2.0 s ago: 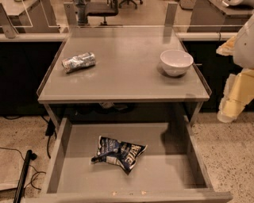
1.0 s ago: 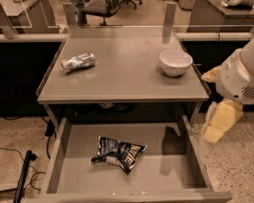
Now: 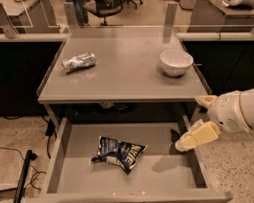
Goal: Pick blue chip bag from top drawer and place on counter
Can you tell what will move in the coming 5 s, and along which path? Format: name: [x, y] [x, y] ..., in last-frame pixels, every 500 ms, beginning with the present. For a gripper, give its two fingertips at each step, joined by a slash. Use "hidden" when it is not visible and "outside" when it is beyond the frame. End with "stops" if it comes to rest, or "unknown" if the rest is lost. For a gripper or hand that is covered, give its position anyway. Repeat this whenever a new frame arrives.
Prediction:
robot gripper: [196, 98]/[178, 147] [191, 100]/[173, 148] [179, 105]/[160, 151] [169, 109]/[149, 154] [162, 112]/[145, 160] [157, 114]/[142, 164] [156, 115]/[142, 167] [143, 121]/[129, 175] [133, 127]/[119, 179] [128, 130]/[114, 179] [128, 132]/[112, 179]

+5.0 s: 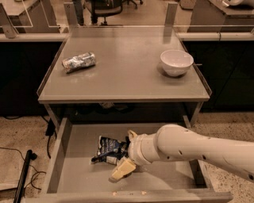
blue chip bag: [118, 153] [117, 153] [116, 154] [116, 154] [116, 154] [118, 151] [121, 142] [127, 127] [133, 103] [133, 98] [128, 88]
robot gripper: [128, 132]/[112, 179] [122, 139]/[110, 166] [118, 145]/[112, 158] [117, 147]/[115, 155] [118, 146]/[115, 155] [121, 143]/[117, 152] [125, 134]/[122, 143] [133, 117]/[129, 128] [140, 91]/[136, 104] [140, 86]/[136, 99] [136, 77]/[131, 89]

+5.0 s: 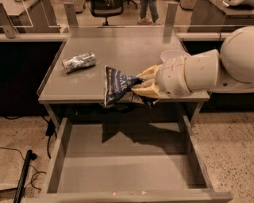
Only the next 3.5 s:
blue chip bag: [128, 88] [127, 73] [125, 68] [123, 68] [122, 69] stops
robot gripper: [136, 77]/[131, 89] [134, 63]/[129, 74] [133, 57]/[127, 68] [130, 57]/[125, 68] [128, 58]/[123, 68] [127, 59]/[122, 69] [127, 59]/[122, 69] [127, 58]/[121, 72]

